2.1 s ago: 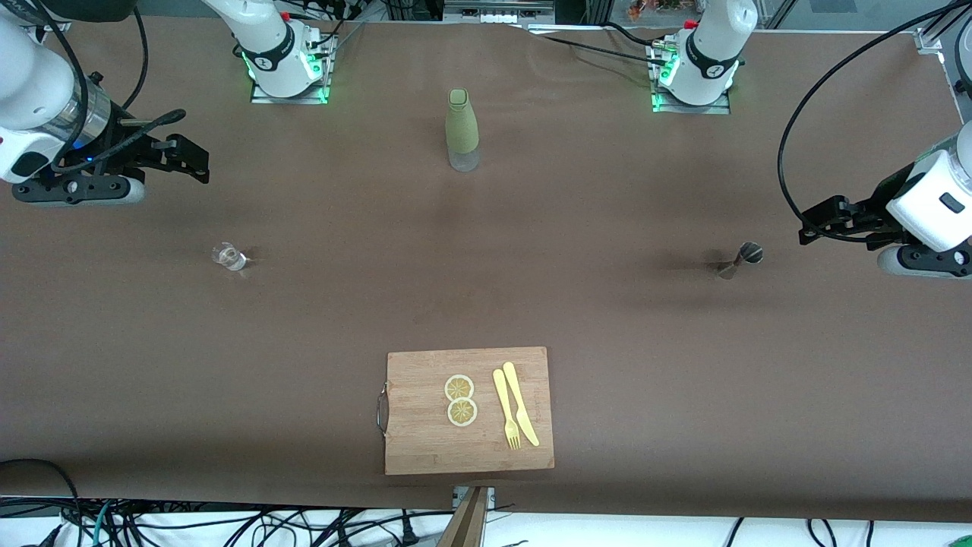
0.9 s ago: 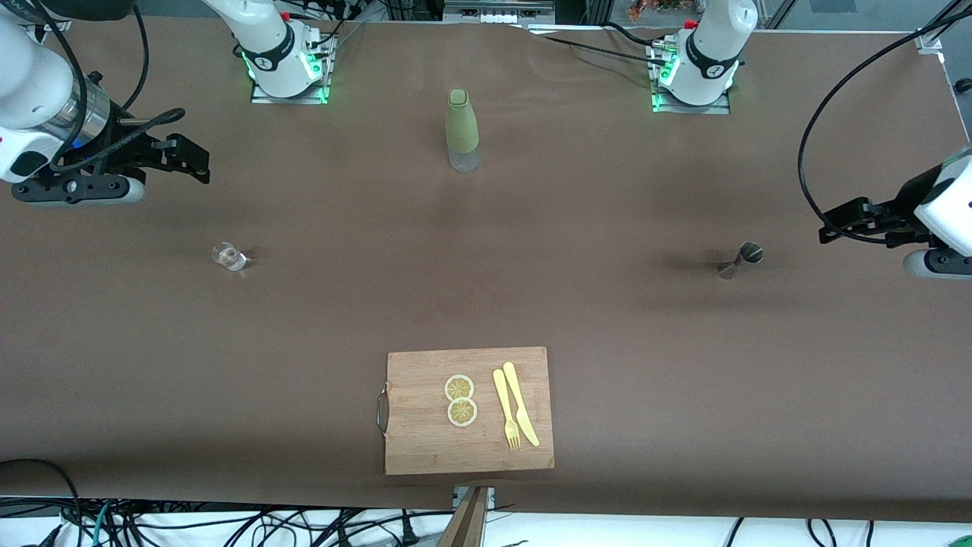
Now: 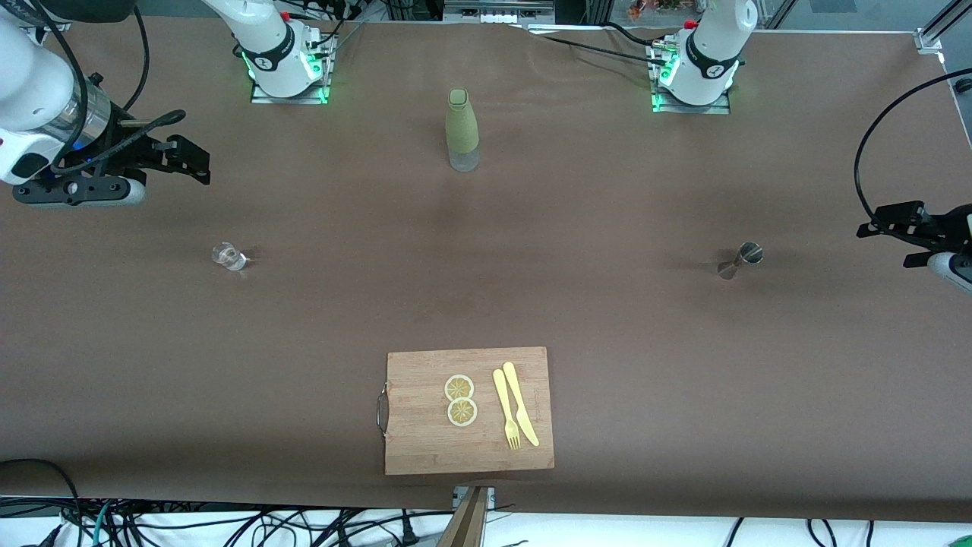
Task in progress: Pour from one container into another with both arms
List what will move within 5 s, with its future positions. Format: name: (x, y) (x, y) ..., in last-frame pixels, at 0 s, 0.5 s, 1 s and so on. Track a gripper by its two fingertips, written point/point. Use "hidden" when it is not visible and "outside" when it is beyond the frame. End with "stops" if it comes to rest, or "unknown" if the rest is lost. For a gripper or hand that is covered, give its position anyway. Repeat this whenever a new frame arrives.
robot's left gripper: (858, 236)/(900, 263) (847, 236)/(866, 273) (806, 240)/(806, 279) (789, 245)/(789, 286) (766, 253)/(769, 291) (754, 253)/(756, 292) (737, 253)/(739, 292) (731, 248)/(732, 286) (732, 246)/(733, 284) (727, 255)/(727, 274) (726, 260)/(726, 269)
robot's right gripper: (145, 182)/(205, 179) (147, 183)/(206, 180) (151, 187)/(210, 174) (126, 194)/(174, 156) (124, 235)/(145, 185) (146, 262)/(150, 214) (167, 264)/(166, 220) (194, 258)/(191, 219) (208, 265)/(208, 228) (222, 275)/(223, 238) (233, 281)/(234, 244)

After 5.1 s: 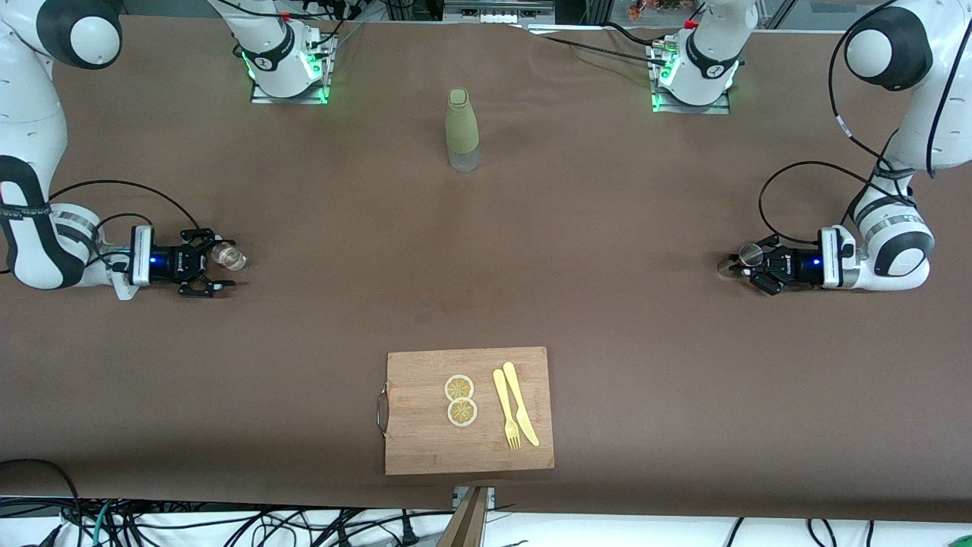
small clear glass cup: (229, 257) (229, 257) (230, 258) (230, 260) (231, 261) (231, 260) (231, 260) (239, 259) (271, 255) (317, 253) (339, 254)
metal jigger: (741, 261) (728, 263) (668, 272) (599, 280) (536, 286) (500, 277) (481, 273) (471, 273) (463, 275) (459, 278) (454, 278)
robot's left gripper: (726, 260)/(726, 269) (717, 262)/(717, 270) (663, 279)/(662, 288) (588, 290)/(587, 299) (523, 285)/(522, 294) (485, 274)/(484, 283) (472, 273)/(472, 282) (463, 271)/(463, 280) (454, 272)/(454, 281) (449, 275)/(449, 284) (447, 277)/(447, 287)
robot's right gripper: (233, 281)/(234, 244) (239, 281)/(240, 245) (244, 281)/(245, 246) (247, 277)/(248, 247) (250, 273)/(251, 251) (252, 267)/(252, 254) (252, 265)/(252, 254) (263, 264)/(262, 255) (299, 259)/(297, 248) (354, 260)/(354, 250) (369, 263)/(369, 253)

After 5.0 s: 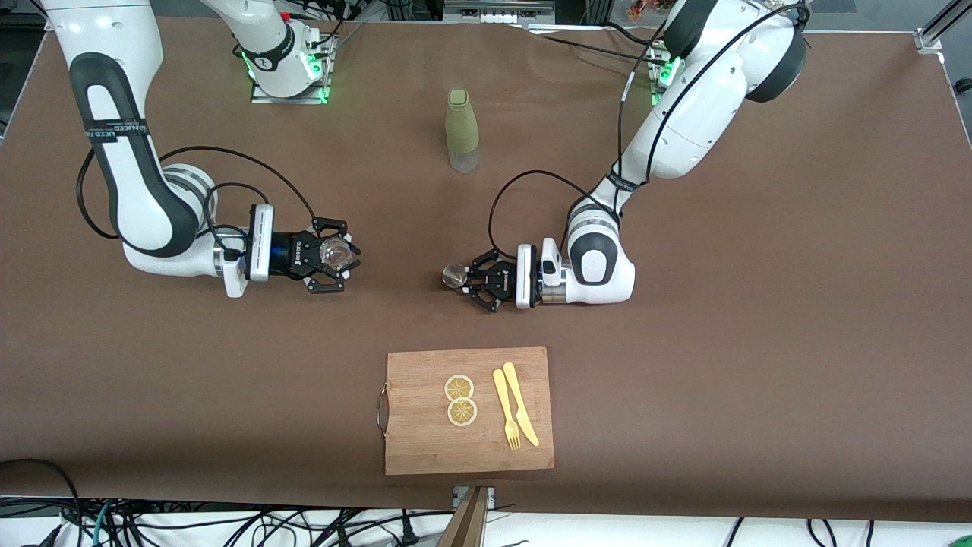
small clear glass cup: (337, 254) (368, 257) (391, 260) (404, 263) (417, 266) stops
robot's right gripper: (368, 263)/(369, 253) (391, 268)/(392, 258) (421, 276)/(423, 265) (440, 282)/(442, 271) (444, 282)/(447, 271) (444, 278)/(447, 267) (445, 273)/(448, 262) (444, 273)/(447, 263) (442, 274)/(444, 263) stops

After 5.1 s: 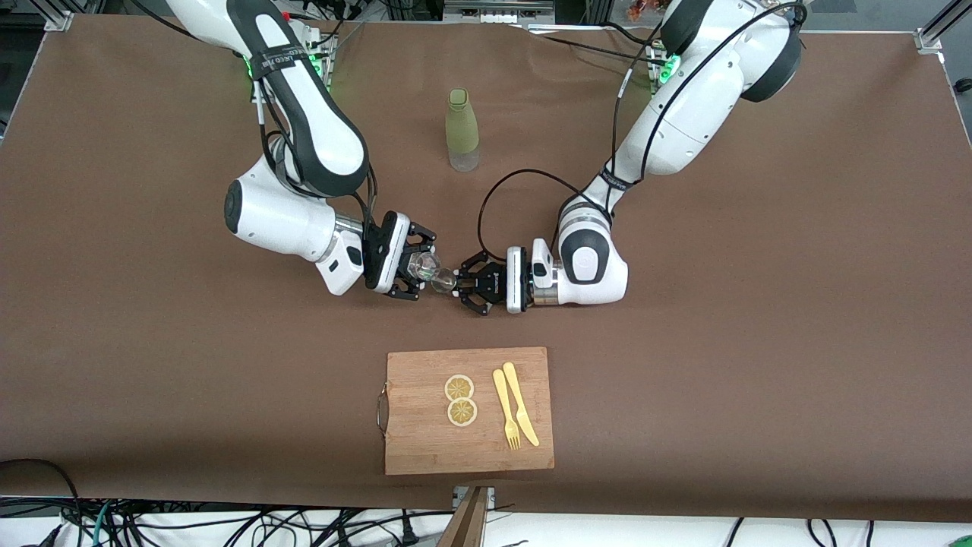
small clear glass cup: (425, 267) (427, 267) (430, 267) (431, 266) (431, 266) (431, 265) (431, 262) (431, 259) (378, 266) (327, 274) (314, 268)
metal jigger: (445, 281) (445, 281) (445, 281) (445, 282) (446, 285) (448, 287) (448, 287) (448, 287) (472, 298) (514, 305) (579, 302)
robot's left gripper: (437, 281)/(437, 290) (438, 281)/(438, 290) (438, 281)/(438, 290) (438, 281)/(438, 290) (441, 285)/(441, 294) (442, 286)/(442, 295) (441, 286)/(442, 296) (441, 286)/(441, 296) (457, 300)/(457, 309) (501, 305)/(500, 314) (569, 301)/(567, 311)
robot's right gripper: (438, 278)/(441, 268) (438, 279)/(442, 268) (438, 280)/(441, 269) (440, 278)/(444, 268) (441, 278)/(444, 268) (441, 279)/(445, 268) (454, 289)/(459, 277) (457, 282)/(463, 269) (408, 289)/(413, 275) (355, 292)/(356, 279) (347, 276)/(346, 265)

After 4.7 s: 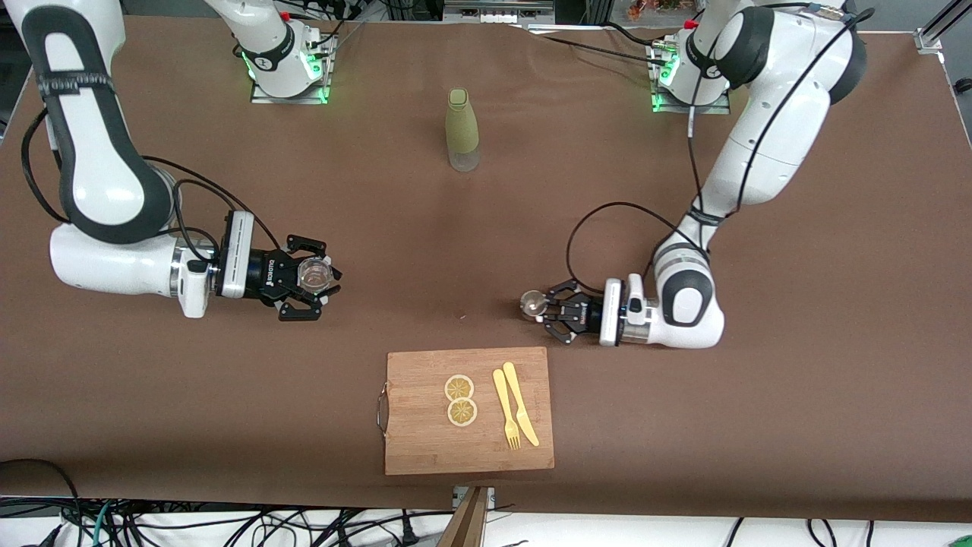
small clear glass cup: (316, 275) (314, 265) (313, 258) (311, 252) (305, 248) (299, 244) (302, 245) (307, 245) stops
metal jigger: (533, 305) (606, 298) (684, 286) (734, 278) (741, 275) (749, 273) stops
robot's left gripper: (521, 304)/(520, 314) (598, 298)/(596, 307) (685, 279)/(683, 288) (725, 276)/(724, 285) (736, 274)/(736, 283) (733, 272)/(733, 280) (739, 271)/(738, 299) (777, 267)/(772, 308) (783, 264)/(784, 302) (758, 265)/(780, 300) (797, 267)/(833, 308)
robot's right gripper: (348, 290)/(349, 278) (347, 272)/(346, 261) (346, 264)/(345, 255) (331, 254)/(331, 244) (318, 249)/(317, 239) (318, 249)/(318, 240) (325, 253)/(325, 244) (331, 250)/(331, 241) stops

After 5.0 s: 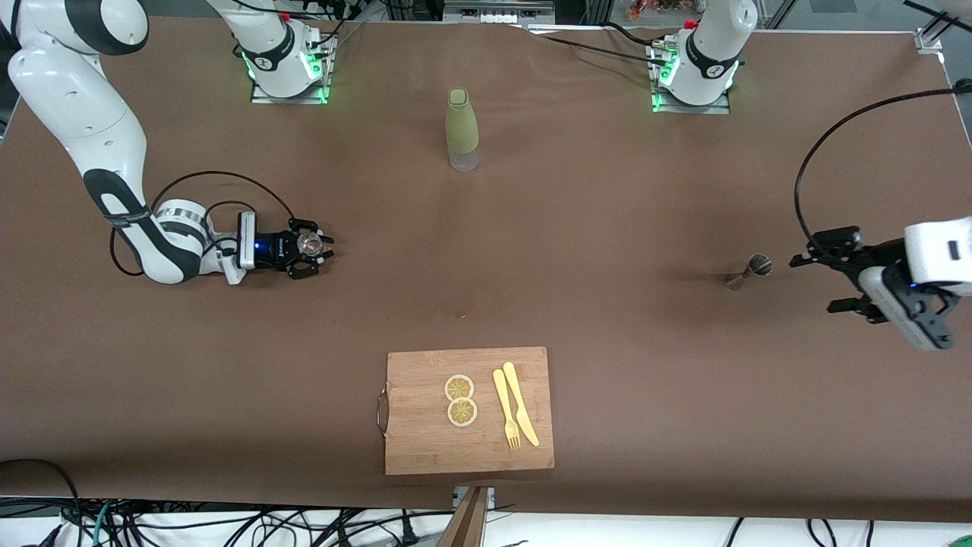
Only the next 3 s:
robot's left gripper: (793, 267)/(828, 308) (838, 261)/(891, 299) (803, 242)/(860, 258) (828, 188)/(891, 200) (821, 191)/(883, 198) (815, 200)/(877, 208) (813, 201)/(875, 209)
robot's right gripper: (335, 253)/(335, 240) (334, 258)/(333, 239) (326, 268)/(325, 237) (298, 274)/(297, 238) (233, 274)/(232, 235) (161, 250)/(168, 202) (136, 199)/(166, 151)

